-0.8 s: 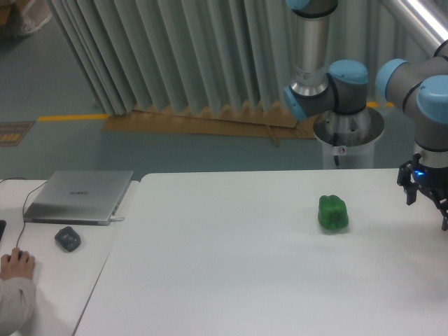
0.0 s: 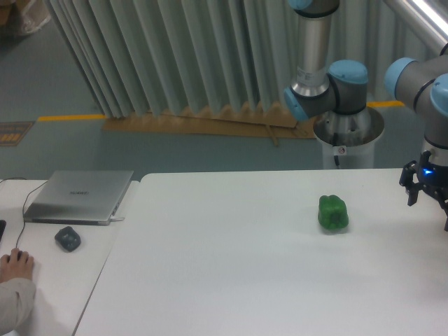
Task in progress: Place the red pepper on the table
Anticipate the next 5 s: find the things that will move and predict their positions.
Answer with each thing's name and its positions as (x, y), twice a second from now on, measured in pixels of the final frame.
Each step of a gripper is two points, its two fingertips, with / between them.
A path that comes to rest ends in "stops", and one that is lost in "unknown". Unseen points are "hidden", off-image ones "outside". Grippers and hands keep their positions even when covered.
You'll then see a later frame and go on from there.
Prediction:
gripper: (447, 229)/(412, 205) outside/(413, 205) (447, 229)/(412, 205) outside/(417, 204) outside outside outside outside outside outside outside

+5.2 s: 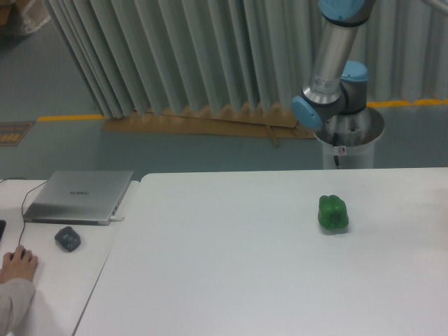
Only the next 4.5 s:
red bell pepper: hidden (437, 197) (407, 224) (400, 249) (404, 262) (405, 266) (406, 269) (401, 266) stops
gripper: outside outside (428, 222)/(415, 207) (419, 253)/(405, 239) (424, 265)/(409, 250) (422, 265)/(405, 247) (429, 268)/(400, 239) (435, 252)/(404, 226) (421, 233)/(391, 206) unknown

